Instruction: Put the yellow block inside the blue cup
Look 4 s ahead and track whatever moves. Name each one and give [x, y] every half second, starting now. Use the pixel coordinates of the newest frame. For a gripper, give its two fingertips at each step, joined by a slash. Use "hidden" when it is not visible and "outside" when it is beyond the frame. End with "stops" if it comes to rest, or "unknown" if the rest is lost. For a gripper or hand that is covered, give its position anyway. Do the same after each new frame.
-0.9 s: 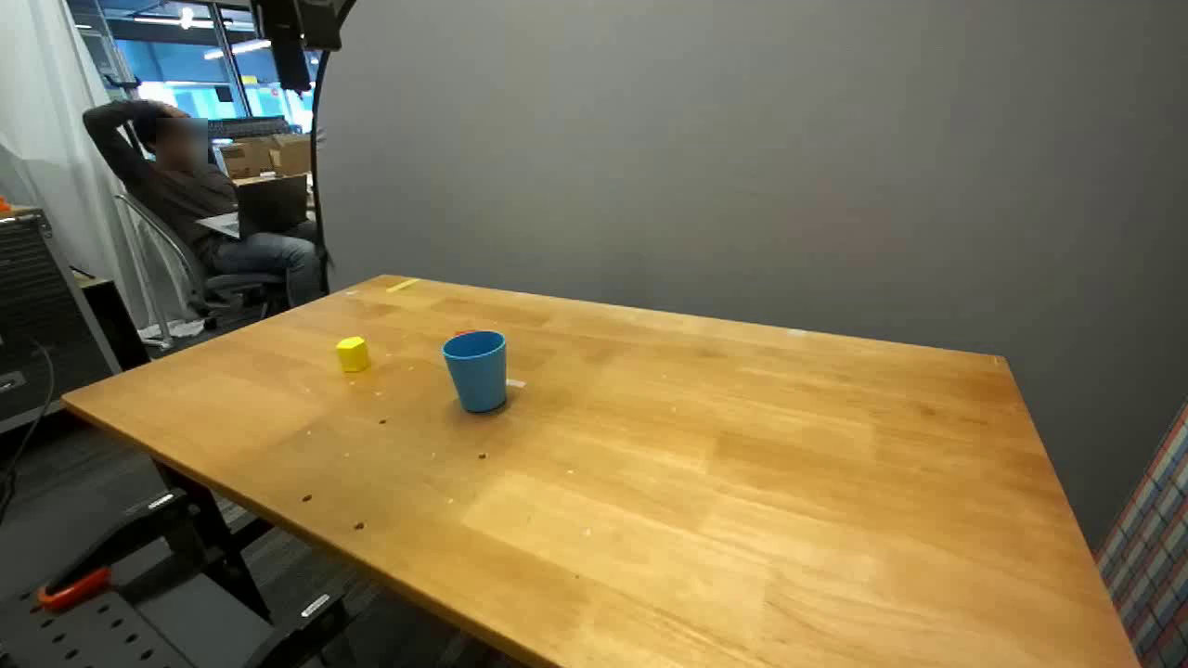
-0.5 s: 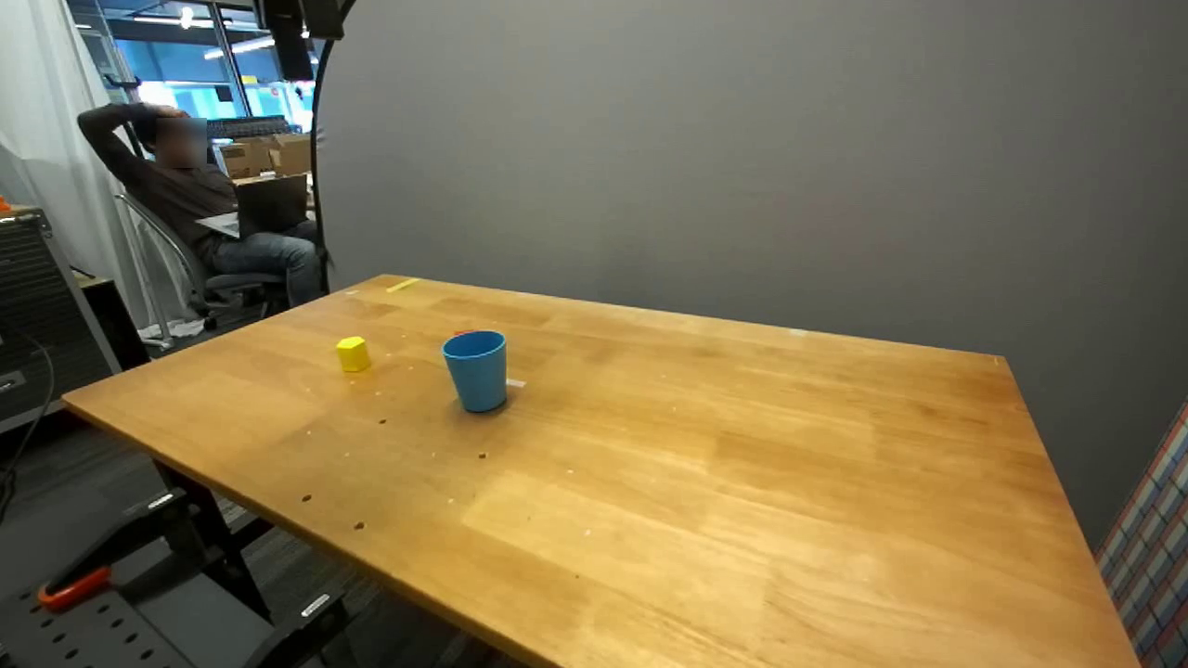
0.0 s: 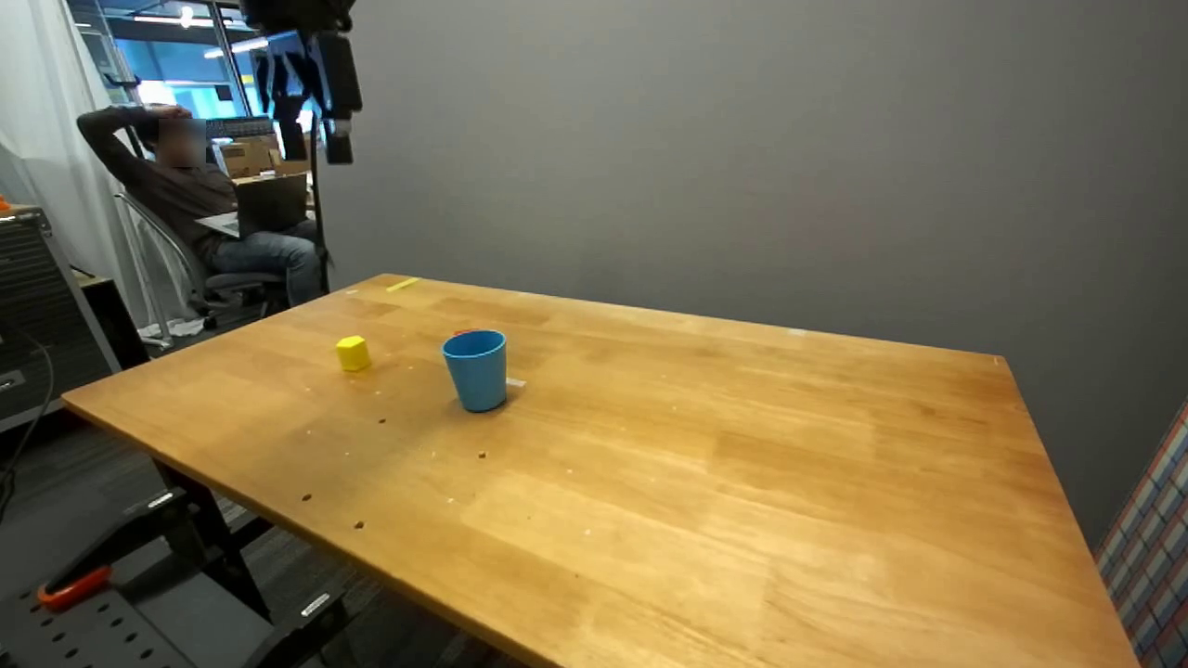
yellow block: [353, 354] [353, 354] [353, 354] [358, 347] [373, 323] [406, 282] [440, 245] hidden hidden
gripper: [342, 163]/[300, 161] [322, 306]/[271, 291] [347, 356]/[292, 350] [366, 369]/[324, 373] [369, 357]/[342, 361] [427, 280]/[404, 283] [470, 262]/[450, 261] [473, 299]/[459, 291] [471, 321]/[457, 305]

